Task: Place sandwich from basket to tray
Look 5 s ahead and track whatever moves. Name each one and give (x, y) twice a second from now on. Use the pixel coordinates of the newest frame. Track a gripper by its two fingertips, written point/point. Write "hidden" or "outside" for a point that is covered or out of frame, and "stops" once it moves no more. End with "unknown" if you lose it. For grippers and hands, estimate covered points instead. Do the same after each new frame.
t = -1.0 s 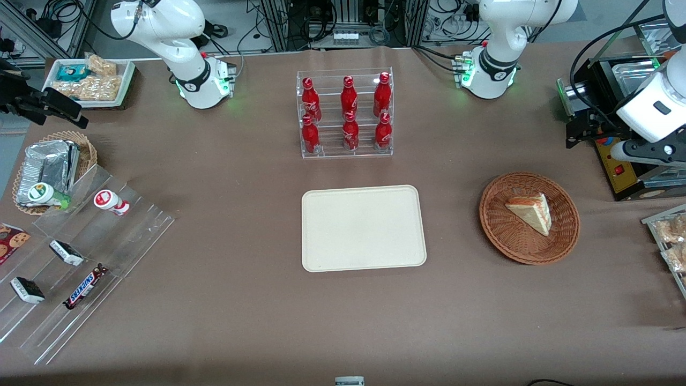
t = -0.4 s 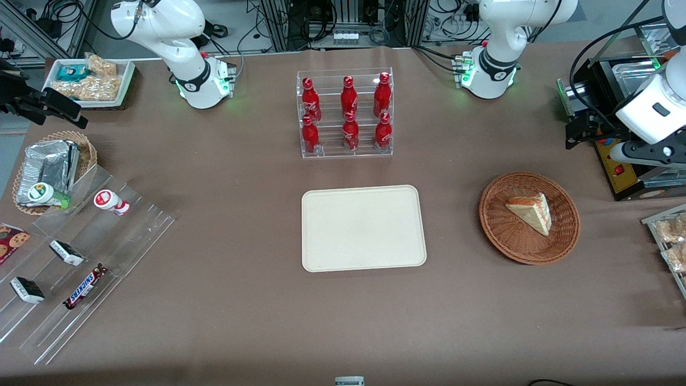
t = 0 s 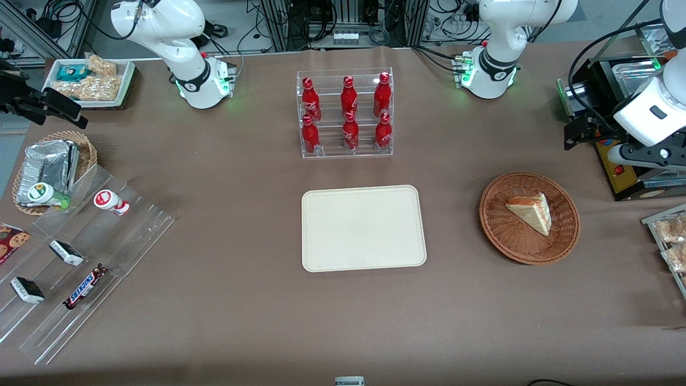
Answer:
triangular sandwich: (532, 212) (532, 212) (532, 212) (532, 212) (532, 212) (527, 213) (503, 219) (422, 223) (371, 221) (365, 222) (367, 227)
gripper: (567, 147)/(612, 151) (556, 164)/(597, 167) (540, 195)/(574, 195) (536, 209)/(560, 193) (537, 219)/(547, 193) (535, 215)/(539, 200) (523, 217)/(526, 211) (422, 221)/(426, 218) (363, 210)/(367, 209) (368, 215)/(372, 214) (365, 218)/(373, 215)

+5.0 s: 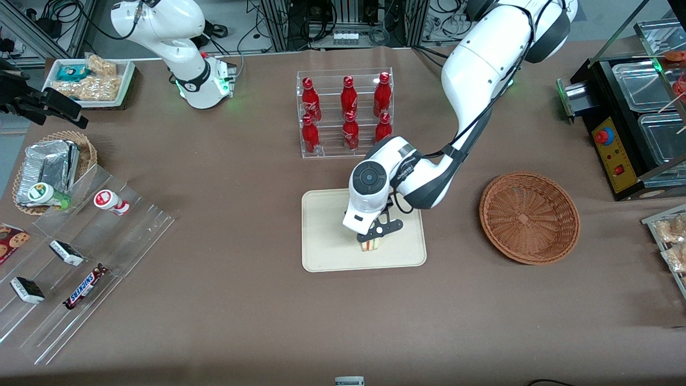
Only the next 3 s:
gripper: (364, 219)/(374, 215) (351, 219)/(381, 208) (404, 225)/(437, 210) (480, 227)/(514, 214) (547, 184)/(587, 178) (581, 147)/(625, 145) (584, 159)/(627, 159)

